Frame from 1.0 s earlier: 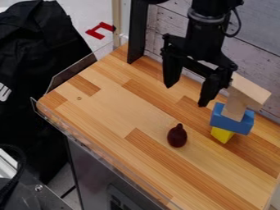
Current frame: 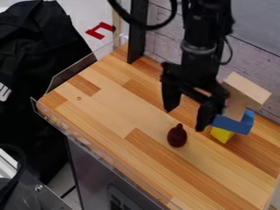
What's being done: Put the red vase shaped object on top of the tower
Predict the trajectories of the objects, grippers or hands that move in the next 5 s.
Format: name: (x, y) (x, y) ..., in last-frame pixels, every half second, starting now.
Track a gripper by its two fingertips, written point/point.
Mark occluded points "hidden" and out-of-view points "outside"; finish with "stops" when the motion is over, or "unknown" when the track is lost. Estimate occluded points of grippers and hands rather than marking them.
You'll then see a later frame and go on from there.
dark red vase-shaped object: (177, 136) (177, 136) (177, 136) (179, 137) (182, 139) (201, 98) (239, 61) (267, 57) (259, 61) (247, 67) (248, 73)
black robot gripper: (168, 111)/(199, 130) (164, 122)/(194, 141) (164, 131)/(192, 148) (170, 133)/(189, 145) (176, 135)/(185, 139) (195, 90)/(204, 94) (233, 50)/(244, 55) (262, 44)/(273, 49) (254, 48)/(266, 52) (241, 54)/(253, 58) (243, 61)/(255, 65)

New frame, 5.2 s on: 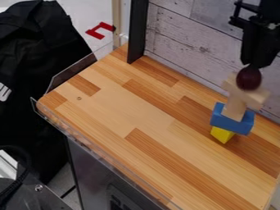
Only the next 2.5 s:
black robot gripper: (244, 64)/(256, 68) (230, 47)/(254, 56) (216, 31)/(252, 43) (200, 39)/(240, 53) (184, 63)/(222, 78) (168, 87)/(204, 104)

